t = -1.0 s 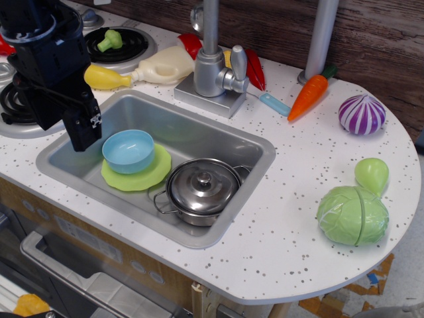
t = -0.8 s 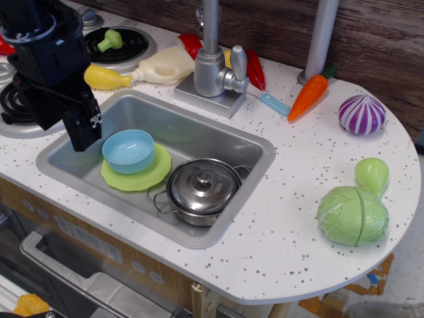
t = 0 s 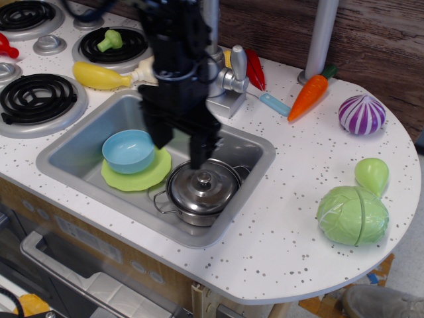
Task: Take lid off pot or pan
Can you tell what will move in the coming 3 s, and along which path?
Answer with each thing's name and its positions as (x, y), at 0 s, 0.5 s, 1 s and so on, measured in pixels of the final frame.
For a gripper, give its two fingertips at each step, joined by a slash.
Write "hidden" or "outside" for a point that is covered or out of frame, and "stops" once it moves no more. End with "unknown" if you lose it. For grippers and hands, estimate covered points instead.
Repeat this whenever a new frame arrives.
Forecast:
steel pot lid: (203, 187) (203, 187) (203, 187) (201, 190) (197, 195) (215, 160) (278, 154)
steel pot: (203, 192) (203, 192) (203, 192) (201, 195) (197, 200) stops
black robot gripper: (160, 147)/(196, 168) (181, 161)/(213, 179) (187, 173)/(218, 190) (191, 181)/(212, 193) (192, 185)/(205, 192) (210, 151)/(222, 157) (270, 146)/(285, 152)

